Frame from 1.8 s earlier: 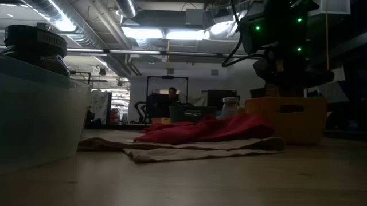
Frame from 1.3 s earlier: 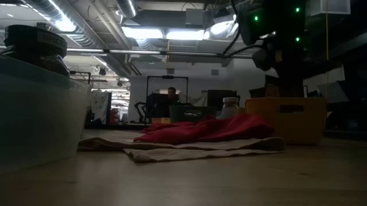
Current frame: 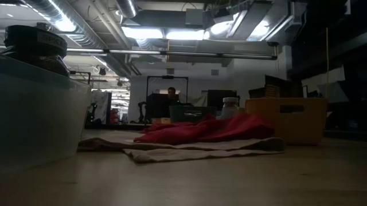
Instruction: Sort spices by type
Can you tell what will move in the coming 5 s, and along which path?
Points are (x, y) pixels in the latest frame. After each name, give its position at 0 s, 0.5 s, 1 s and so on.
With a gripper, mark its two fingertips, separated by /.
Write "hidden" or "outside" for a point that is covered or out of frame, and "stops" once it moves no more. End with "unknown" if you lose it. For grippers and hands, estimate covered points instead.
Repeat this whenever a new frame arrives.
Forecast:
left gripper: outside outside outside (67, 36)/(106, 28) (52, 63)/(99, 66) (48, 77)/(97, 82) (47, 87)/(95, 92) (46, 97)/(93, 102) (52, 105)/(90, 109) (59, 114)/(87, 117) (68, 118)/(87, 120)
right gripper: (302, 43)/(323, 40) (296, 49)/(315, 45) (293, 54)/(311, 52) (291, 57)/(309, 55) stops

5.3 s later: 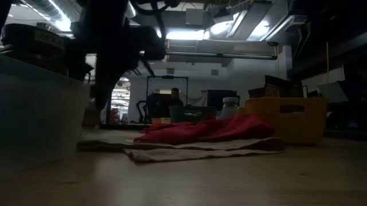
small jar of brown spice: (89, 114) (156, 66) (190, 68) hidden hidden hidden hidden hidden hidden hidden hidden
left gripper: (79, 110)/(97, 112) (147, 73)/(167, 63) (184, 73)/(196, 63) (185, 90)/(195, 82) (186, 106)/(194, 101) (186, 116)/(193, 112) (184, 117)/(192, 113) (183, 117)/(191, 114) (183, 116)/(191, 114) (183, 109)/(192, 107) (184, 72)/(192, 67)

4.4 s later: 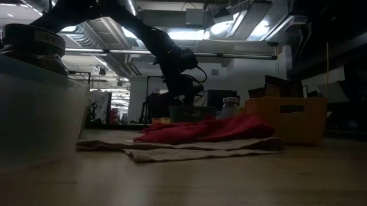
left gripper: (182, 116)/(192, 114) (184, 79)/(192, 75) (185, 43)/(192, 35) (156, 21)/(165, 11) (132, 40)/(131, 27) (113, 51)/(108, 38) (105, 46)/(99, 34) (101, 48)/(95, 36) (100, 51)/(93, 40) stops
right gripper: (292, 57)/(309, 55) (292, 53)/(306, 53) (291, 49)/(304, 50) (288, 44)/(299, 46) (287, 67)/(293, 52) (287, 75)/(292, 60) (287, 75)/(291, 59) (287, 74)/(292, 57) (287, 73)/(292, 57) (287, 73)/(292, 60) (287, 73)/(292, 65)

